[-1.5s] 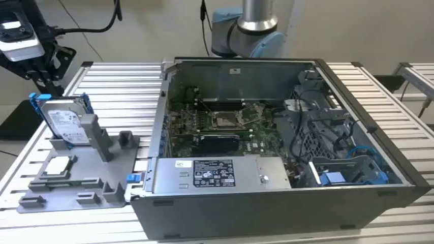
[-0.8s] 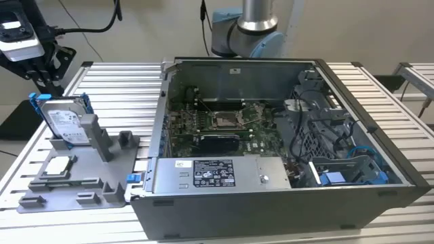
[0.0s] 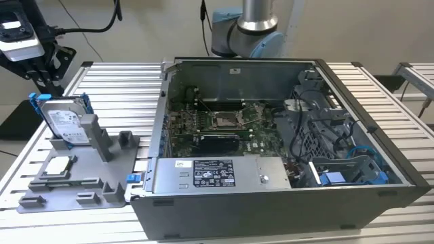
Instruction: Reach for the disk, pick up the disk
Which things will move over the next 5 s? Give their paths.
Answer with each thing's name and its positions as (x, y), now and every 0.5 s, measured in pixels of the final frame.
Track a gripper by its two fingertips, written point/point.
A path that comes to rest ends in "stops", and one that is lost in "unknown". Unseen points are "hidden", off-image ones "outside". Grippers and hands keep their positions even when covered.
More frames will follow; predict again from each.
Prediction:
gripper: (60, 94)/(60, 94) (64, 89)/(64, 89) (60, 86)/(60, 86) (52, 86)/(52, 86) (48, 87)/(48, 87) (44, 87)/(44, 87) stops

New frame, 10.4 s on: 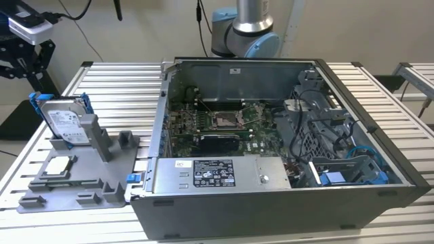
gripper: (41, 89)/(41, 89) (41, 89)/(41, 89) (41, 90)/(41, 90) (41, 90)/(41, 90) (41, 91)/(41, 91) (41, 91)/(41, 91) (41, 92)/(41, 92) (41, 92)/(41, 92) (42, 92)/(42, 92) (42, 92)/(42, 92) (50, 76)/(25, 100)

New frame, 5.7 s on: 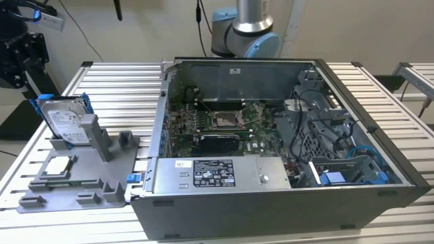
gripper: (50, 76)/(25, 100) (50, 76)/(26, 101) (52, 78)/(28, 103) (54, 80)/(31, 105) (57, 83)/(34, 107) (59, 86)/(37, 110) (59, 88)/(39, 113) (60, 91)/(41, 116) (62, 93)/(44, 118) (64, 96)/(46, 121) (65, 98)/(48, 123)

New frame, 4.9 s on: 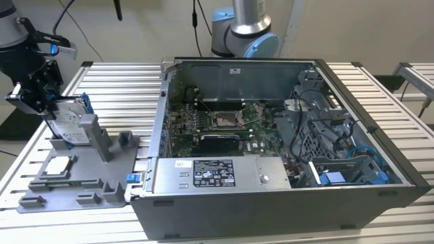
gripper: (65, 97)/(47, 122) (65, 99)/(48, 124) (66, 101)/(50, 126) (67, 101)/(51, 126) (68, 102)/(52, 127) (68, 102)/(52, 127) (68, 102)/(52, 127) (63, 117)/(63, 117) stops

